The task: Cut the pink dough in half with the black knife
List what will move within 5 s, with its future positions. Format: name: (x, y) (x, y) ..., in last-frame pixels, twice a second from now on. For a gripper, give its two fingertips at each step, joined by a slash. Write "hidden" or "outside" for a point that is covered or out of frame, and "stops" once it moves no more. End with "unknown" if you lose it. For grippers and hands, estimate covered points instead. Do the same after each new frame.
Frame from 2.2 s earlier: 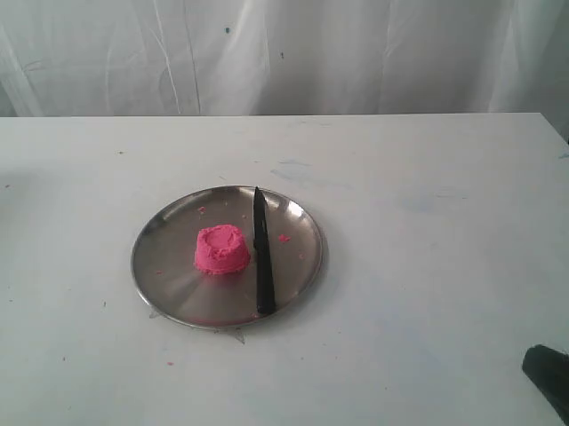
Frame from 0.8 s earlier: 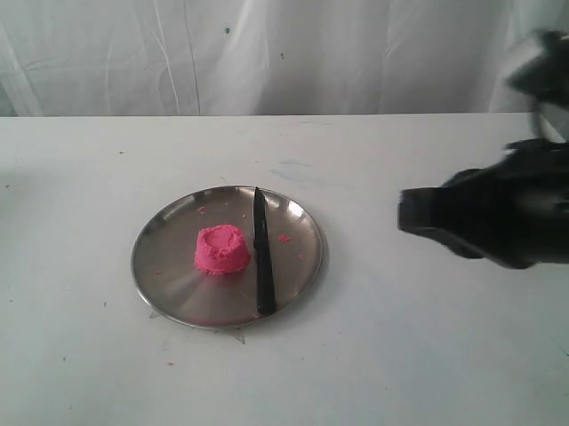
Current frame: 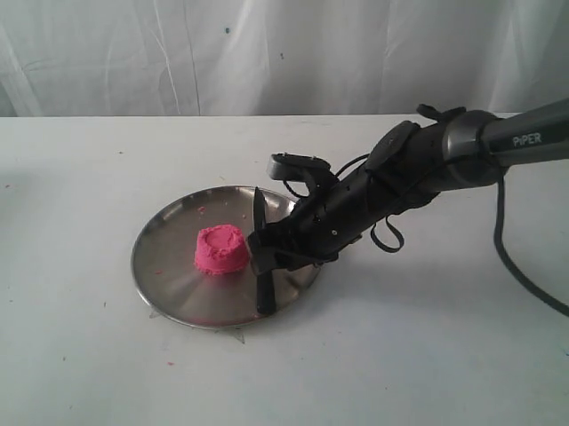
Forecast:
black knife: (262, 252) (262, 252) (263, 252) (266, 245) (278, 207) (267, 199) (256, 237) (258, 255) (256, 257) stops
robot's right gripper: (253, 269)/(285, 265) (245, 276)/(277, 270) (251, 286)/(282, 280) (265, 286)/(280, 282) (271, 268)/(282, 264) (309, 217)/(320, 208) (271, 263)/(282, 251) (275, 271)/(286, 260) (273, 281)/(283, 270) stops

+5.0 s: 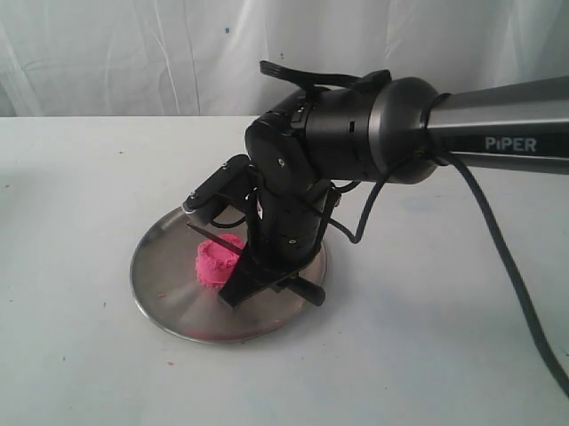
black knife: (257, 260) (258, 257) (254, 259) (247, 258) (245, 257) (245, 257) (247, 259) (250, 262) (248, 259) (248, 269) (247, 269)
robot's left gripper: outside outside (110, 203)/(130, 203) (142, 209)/(154, 208) (168, 188)/(177, 188) (149, 189)/(151, 188) (170, 200)/(172, 199) (194, 209)/(196, 209) (194, 210)/(195, 209) (192, 210)/(194, 210) (200, 208)/(201, 207)
robot's right gripper: (274, 283)/(284, 271) (275, 281)/(285, 269) (272, 278)/(283, 267) (265, 287)/(276, 276) (261, 282)/(271, 271) (261, 281)/(272, 271) (266, 286)/(276, 276) (262, 289)/(273, 279) (258, 283)/(270, 274) (255, 296)/(268, 289) (252, 296)/(265, 289)

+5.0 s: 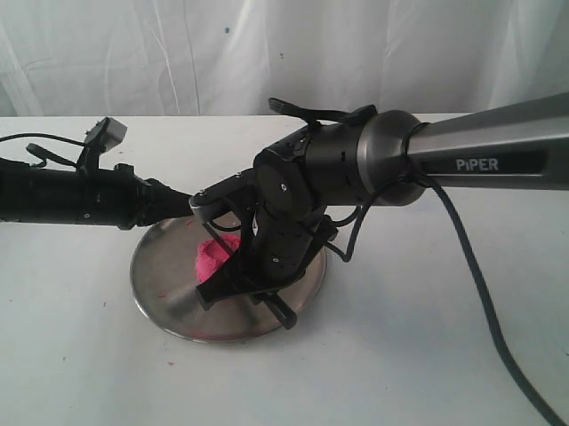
robot's left gripper: (200, 208)/(201, 207) (205, 220)/(207, 219) (208, 214)/(209, 214) (208, 219)/(210, 218) (211, 218)/(213, 217) (203, 205)/(204, 204) (214, 208)/(216, 207) (221, 219)/(223, 218) (216, 209)/(218, 209) (217, 222)/(218, 222) (216, 221)/(218, 221)

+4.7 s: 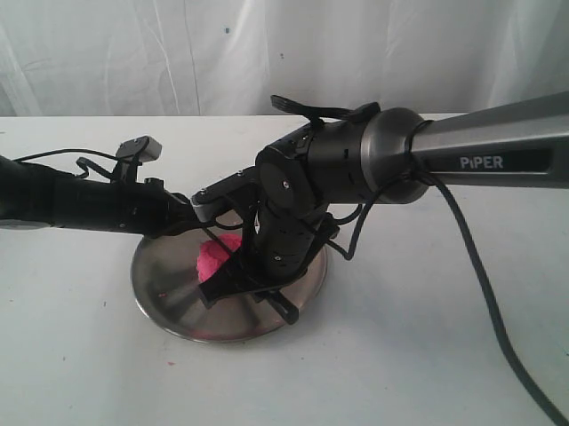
robot's left gripper: (217, 223)/(218, 223) (214, 210)/(215, 210) (210, 215)/(212, 215) (214, 226)/(216, 225) (215, 225)/(217, 224) (215, 217)/(217, 217) (212, 218)/(214, 217) (215, 224)/(217, 224) (214, 207)/(216, 207) (215, 225)/(217, 224) (216, 226)/(218, 226)

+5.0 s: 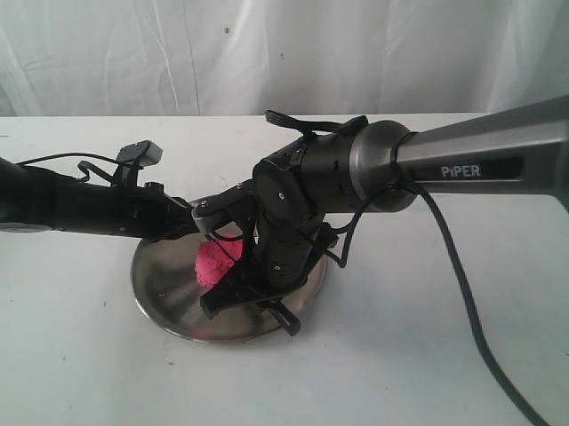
black knife: (250, 277) (250, 277) (250, 277) (250, 277) (250, 277) (250, 277) (250, 277) (250, 277) (252, 278) (255, 280) (260, 283)
robot's left gripper: (216, 226)/(218, 226) (214, 225)/(216, 225) (210, 216)/(212, 216) (212, 230)/(214, 229) (215, 220)/(217, 220) (214, 214)/(215, 214) (216, 234)/(218, 234) (216, 234)/(218, 233) (210, 214)/(212, 214) stops
robot's right gripper: (255, 305)/(268, 297) (256, 305)/(268, 298) (256, 306)/(268, 298) (256, 306)/(268, 298) (256, 306)/(268, 298) (256, 306)/(268, 298) (256, 306)/(268, 298) (256, 306)/(269, 298) (258, 307)/(270, 299) (266, 304)/(279, 296) (274, 311)/(287, 303)

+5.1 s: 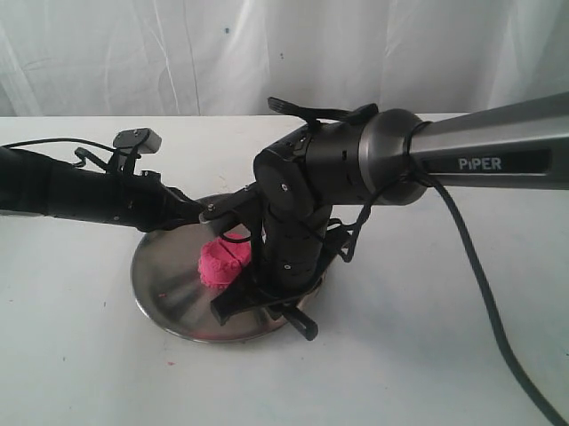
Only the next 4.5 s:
robot's left gripper: (209, 215)/(211, 215) (211, 215)/(212, 215) (211, 225)/(212, 225) (214, 231)/(215, 231) (214, 228)/(216, 228) (218, 234)/(219, 234) (212, 220)/(214, 220) (209, 205)/(211, 205) stops
robot's right gripper: (273, 311)/(286, 303) (267, 314)/(279, 306) (266, 314)/(278, 306) (266, 314)/(278, 306) (265, 313)/(278, 305) (265, 313)/(278, 305) (265, 313)/(278, 305) (263, 317)/(275, 309) (270, 308)/(282, 300) (280, 302)/(292, 293)

